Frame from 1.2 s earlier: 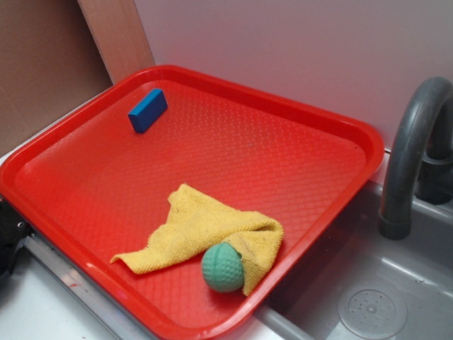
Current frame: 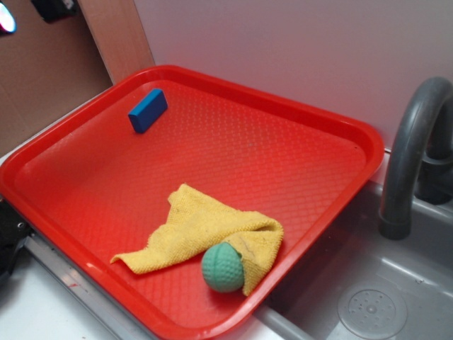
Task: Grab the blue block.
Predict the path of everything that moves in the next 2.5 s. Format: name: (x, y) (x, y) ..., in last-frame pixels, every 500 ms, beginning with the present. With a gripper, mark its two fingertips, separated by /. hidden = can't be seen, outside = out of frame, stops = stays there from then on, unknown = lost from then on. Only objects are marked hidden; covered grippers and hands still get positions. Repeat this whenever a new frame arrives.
blue block: (148, 110) (148, 110) (148, 110) (148, 110) (145, 106) (142, 101)
robot's right gripper: (4, 32)/(54, 19) (71, 64)/(114, 48) (117, 96)/(158, 92) (125, 110)/(166, 108) (137, 112)/(164, 111) (128, 91)/(150, 92)

